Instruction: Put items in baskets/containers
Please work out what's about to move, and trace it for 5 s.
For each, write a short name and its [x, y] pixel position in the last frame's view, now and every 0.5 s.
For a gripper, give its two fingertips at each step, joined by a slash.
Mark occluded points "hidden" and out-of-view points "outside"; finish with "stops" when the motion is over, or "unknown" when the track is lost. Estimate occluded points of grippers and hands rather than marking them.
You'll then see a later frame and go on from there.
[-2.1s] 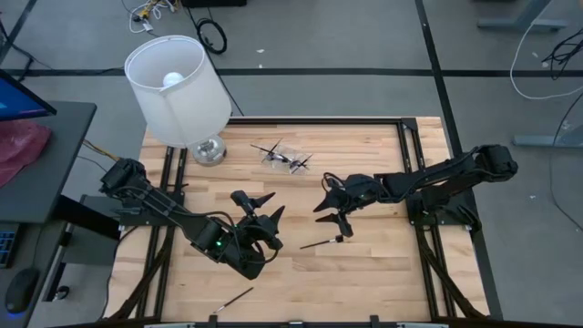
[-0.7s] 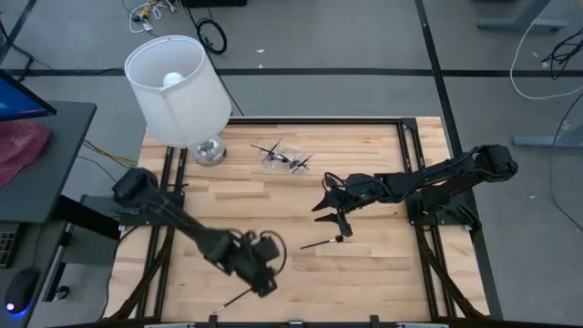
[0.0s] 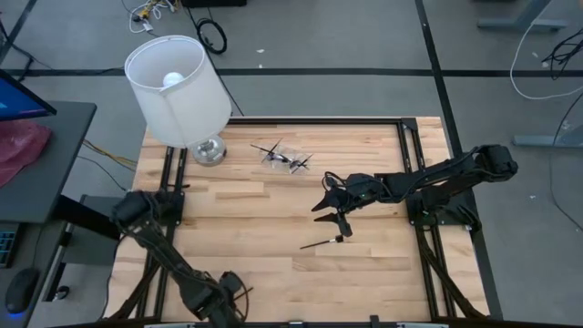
thin paintbrush: [233, 301] [233, 301] hidden hidden hidden hidden hidden hidden hidden hidden [308, 198]
robot's left gripper: [220, 299]/[227, 308] [222, 299]/[226, 306] [245, 280]/[245, 280] [265, 250]/[266, 250] [273, 236]/[273, 237] [271, 235]/[271, 235] [273, 236]/[273, 236] [274, 236]/[274, 236] [276, 235]/[277, 235] [276, 228]/[276, 228] [268, 207]/[268, 207]
robot's right gripper: [314, 221]/[312, 212] [314, 220]/[312, 211] [313, 231]/[310, 222] [291, 249]/[287, 241] [284, 249]/[281, 241] [284, 245]/[281, 236] [287, 234]/[284, 225] [289, 239]/[287, 231] [290, 234]/[290, 233] [290, 229]/[290, 229] [302, 193]/[302, 192]

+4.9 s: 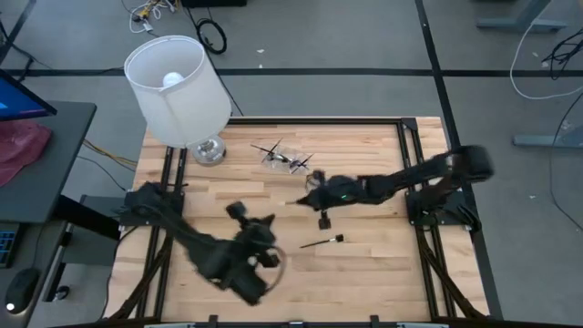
thin paintbrush: [303, 201] [329, 183] [329, 184] [326, 183] [326, 183] [326, 182] [321, 178] [303, 165] hidden hidden hidden
robot's left gripper: [274, 212]/[274, 212] [255, 189]/[255, 190] [298, 199]/[298, 199] [312, 174]/[315, 186] [320, 172]/[322, 184] [321, 176]/[322, 179] [321, 178]/[322, 180] [306, 158]/[306, 159] [296, 156]/[297, 157] [298, 157]/[299, 158] [298, 156]/[302, 161]
robot's right gripper: [297, 204]/[297, 204] [328, 183]/[328, 183] [326, 185]/[326, 185] [326, 184]/[326, 184] [326, 184]/[326, 184] [326, 182]/[326, 181] [324, 183]/[324, 176] [329, 182]/[331, 172] stops

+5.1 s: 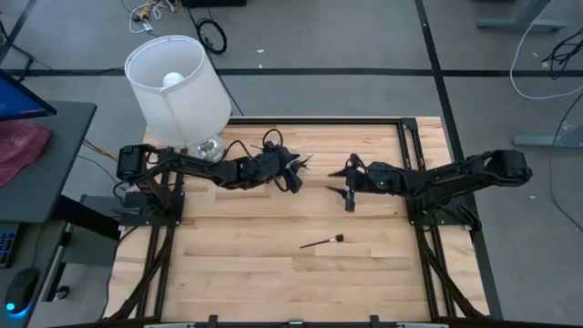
wide black paintbrush: [322, 241] [322, 241] [322, 241] [323, 241] [323, 240] [323, 237] [322, 226] [323, 217] [323, 214] [324, 207] [324, 207]
robot's left gripper: [300, 157]/[305, 163] [313, 191]/[315, 199] [316, 226]/[318, 233] [322, 238]/[324, 245] [317, 240]/[318, 241] [320, 239]/[321, 240] [326, 228]/[326, 229] [323, 216]/[323, 217] [321, 222]/[321, 222] [319, 224]/[319, 224] [319, 210]/[321, 217]
robot's right gripper: [325, 187]/[327, 176] [333, 232]/[330, 221] [327, 244]/[324, 234] [333, 231]/[330, 220] [335, 233]/[333, 222] [344, 232]/[342, 222] [342, 236]/[340, 228] [329, 235]/[329, 224] [320, 218]/[320, 209] [319, 218]/[319, 212] [323, 208]/[326, 197]

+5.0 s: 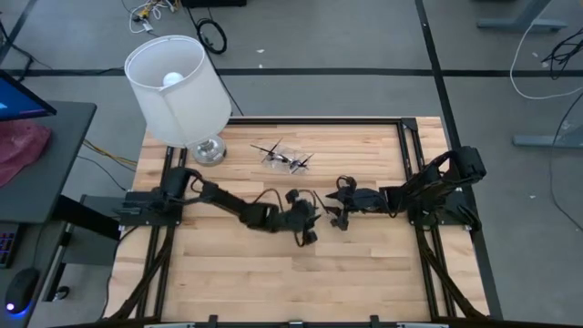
wide black paintbrush: [324, 207] [323, 208] [322, 210] hidden hidden hidden hidden hidden [317, 222] [307, 216] [301, 211]
robot's left gripper: [319, 210]/[321, 217] [316, 202]/[320, 210] [308, 211]/[311, 219] [309, 215]/[312, 223] [310, 220]/[312, 226] [311, 224]/[311, 226] [310, 219]/[313, 226] [311, 222]/[313, 227] [312, 225]/[312, 226] [307, 222]/[308, 223] [288, 217]/[288, 218]
robot's right gripper: [323, 208]/[326, 197] [319, 207]/[322, 200] [319, 213]/[319, 212] [316, 225]/[316, 225] [312, 226]/[312, 226] [313, 226]/[313, 226] [314, 226]/[314, 226] [314, 226]/[314, 226] [315, 227]/[314, 223] [323, 221]/[321, 212] [331, 211]/[329, 201]

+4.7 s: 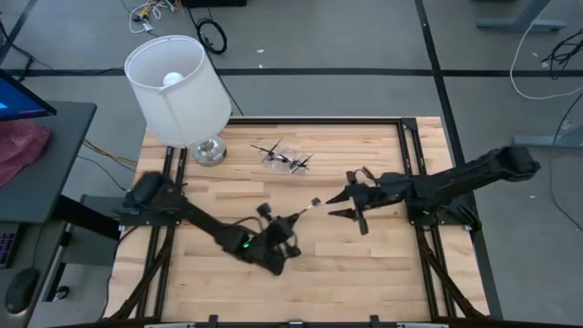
wide black paintbrush: [302, 212] [300, 210] [300, 211] [301, 214] [298, 213] [299, 199] [300, 182] [301, 165] stops
robot's left gripper: [299, 216]/[300, 217] [292, 214]/[292, 214] [295, 213]/[296, 213] [296, 215]/[297, 216] [298, 215]/[300, 218] [283, 198]/[291, 206] [279, 193]/[288, 202] [280, 190]/[289, 200] [277, 190]/[287, 200] [249, 169]/[254, 182] [231, 168]/[233, 177]
robot's right gripper: [328, 214]/[326, 205] [323, 220]/[319, 210] [299, 220]/[296, 210] [299, 216]/[298, 213] [298, 215]/[298, 215] [294, 189]/[294, 189] [309, 151]/[309, 151] [307, 160]/[308, 158] [308, 161]/[311, 151] [364, 163]/[366, 152] [392, 165]/[392, 160]

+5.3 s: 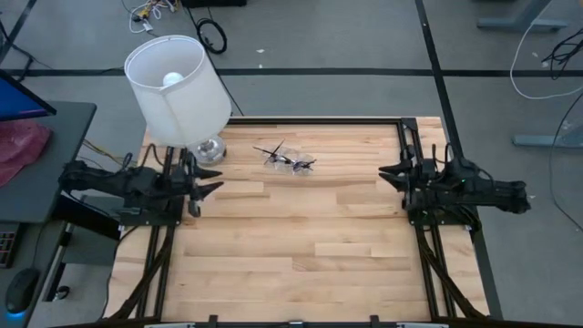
robot's right gripper: [379, 174]/[379, 169] [373, 185]/[373, 180] [369, 194]/[368, 190] [363, 187]/[363, 183] stops

